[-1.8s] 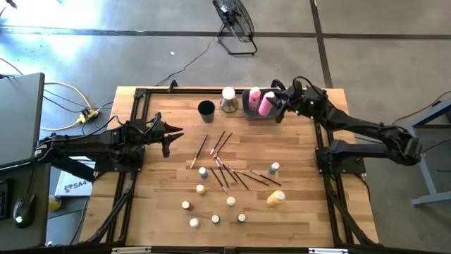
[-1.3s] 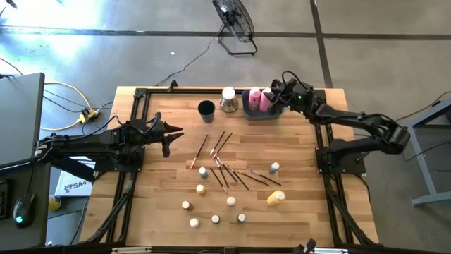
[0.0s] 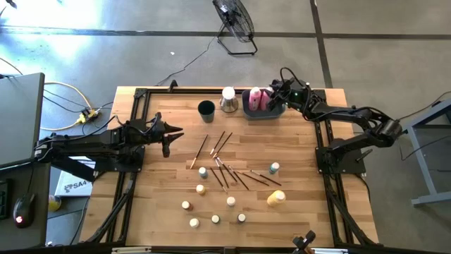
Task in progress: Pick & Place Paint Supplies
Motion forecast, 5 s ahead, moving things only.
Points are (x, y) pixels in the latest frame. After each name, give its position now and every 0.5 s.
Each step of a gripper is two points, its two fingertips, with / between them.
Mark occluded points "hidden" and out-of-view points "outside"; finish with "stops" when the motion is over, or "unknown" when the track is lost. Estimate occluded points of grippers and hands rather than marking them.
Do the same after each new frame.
robot's right gripper: (265, 90)/(269, 86) (265, 90)/(270, 85) (267, 96)/(274, 88) (267, 124)/(267, 113) (266, 127)/(266, 116) stops

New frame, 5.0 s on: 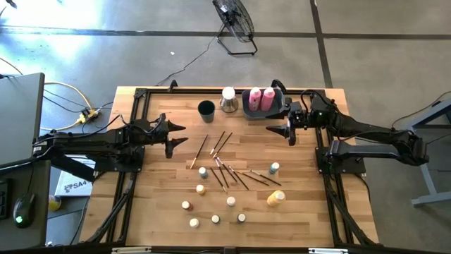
robot's right gripper: (266, 127)/(266, 117) (266, 127)/(266, 117) (266, 125)/(266, 116) (267, 130)/(265, 120) (277, 146)/(272, 135) (280, 165)/(275, 154) (276, 165)/(273, 154) (279, 174)/(275, 163) (285, 190)/(278, 179) (293, 201)/(285, 189) (289, 201)/(282, 190)

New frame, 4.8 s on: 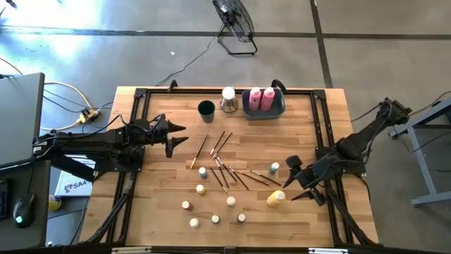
yellow paint bottle: (276, 198) (276, 198) (276, 198) (276, 198) (276, 199) (269, 175) (262, 152) (256, 128) (256, 121) (256, 113) (256, 106)
robot's right gripper: (292, 200)/(284, 188) (284, 204)/(278, 192) (281, 205)/(275, 194) (280, 204)/(275, 196) (278, 201)/(275, 195) (277, 202)/(274, 196) (267, 175)/(265, 169) (261, 127)/(261, 121) (266, 104)/(267, 98) (260, 101)/(262, 96) (253, 101)/(254, 97)

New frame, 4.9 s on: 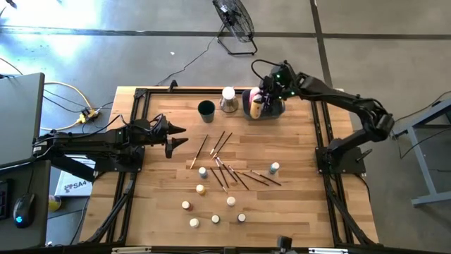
robot's left gripper: (186, 130)/(189, 139) (186, 132)/(188, 140) (186, 132)/(188, 140) (186, 132)/(188, 140) (186, 132)/(188, 140) (185, 132)/(188, 140) (186, 132)/(188, 140) (186, 132)/(188, 140) (186, 132)/(188, 140) (186, 130)/(188, 139) (184, 117)/(188, 127)
robot's right gripper: (254, 102)/(256, 97) (251, 101)/(253, 96) (248, 104)/(249, 100) (253, 105)/(255, 98) (258, 99)/(262, 87) (266, 118)/(267, 106) (271, 129)/(271, 117) (271, 132)/(270, 120) (262, 132)/(264, 122) (263, 116)/(270, 107) (269, 123)/(279, 118)

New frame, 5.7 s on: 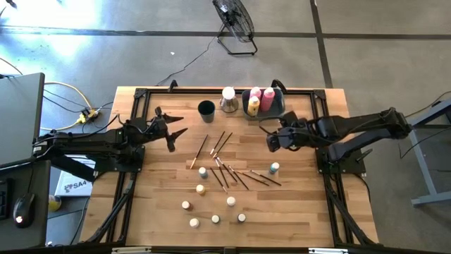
small blue paint bottle: (274, 168) (274, 168) (274, 168) (274, 168) (274, 168) (274, 168) (274, 168) (274, 168) (274, 167) (274, 166) (273, 152)
robot's right gripper: (269, 135)/(278, 131) (270, 141)/(280, 135) (271, 143)/(278, 135) (275, 158)/(280, 148) (273, 166)/(278, 156) (274, 167)/(279, 158) (273, 170)/(278, 160) (273, 169)/(278, 160) (274, 168)/(277, 162) (274, 167)/(276, 162) (271, 156)/(274, 152)

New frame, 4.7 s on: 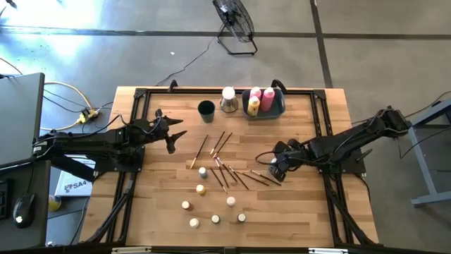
small blue paint bottle: (273, 164) (272, 144) (271, 123) (271, 104) (266, 107) (262, 110) (260, 111) (259, 111) (261, 111) (266, 107) (265, 109)
robot's right gripper: (273, 164)/(275, 160) (271, 147)/(274, 143) (271, 120)/(275, 117) (273, 103)/(277, 101) (265, 104)/(270, 102) (263, 106)/(268, 104) (262, 108)/(266, 106) (261, 109)/(266, 106) (262, 105)/(267, 102) (263, 104)/(267, 101) (275, 107)/(275, 107)

